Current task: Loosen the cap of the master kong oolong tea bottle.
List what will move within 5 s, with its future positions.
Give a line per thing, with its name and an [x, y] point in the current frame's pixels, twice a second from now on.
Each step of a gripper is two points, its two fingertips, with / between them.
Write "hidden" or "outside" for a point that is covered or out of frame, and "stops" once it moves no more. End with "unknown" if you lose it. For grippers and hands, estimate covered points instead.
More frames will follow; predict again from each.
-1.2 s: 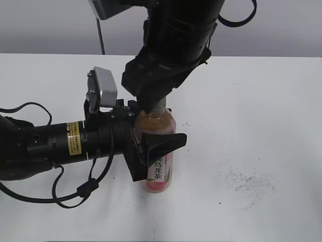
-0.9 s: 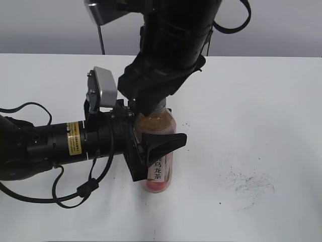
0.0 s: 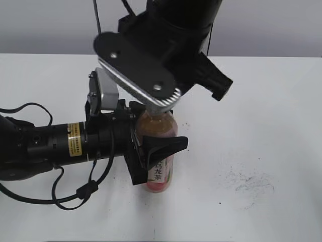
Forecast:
white bottle cap: hidden [156, 90] [175, 79] [242, 113] hidden [232, 166] stops
robot's left gripper: [175, 119]/[184, 138] [174, 119]/[183, 138] [174, 118]/[183, 137] [174, 118]/[183, 137] [174, 118]/[183, 137] [174, 118]/[183, 136] [173, 116]/[184, 139] [171, 112]/[184, 135] [170, 94]/[184, 118] [166, 50]/[182, 79] [105, 43]/[130, 63]
robot's right gripper: [165, 105]/[149, 95] [162, 93]/[143, 94] [188, 68]/[171, 61] [248, 122]/[244, 110] [228, 167]/[232, 159] [222, 176]/[238, 161] [228, 166]/[245, 152] [227, 157]/[244, 142] [225, 157]/[243, 143] [225, 157]/[243, 143] [231, 135]/[252, 122]

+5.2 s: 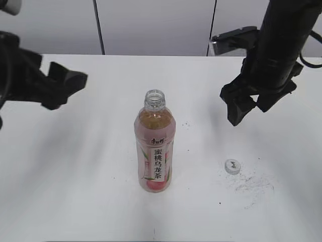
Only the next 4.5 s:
robot's left gripper: [51, 61]/[81, 76] outside outside stops
robot's right gripper: [236, 124]/[260, 112] [267, 107]/[297, 93] outside outside stops

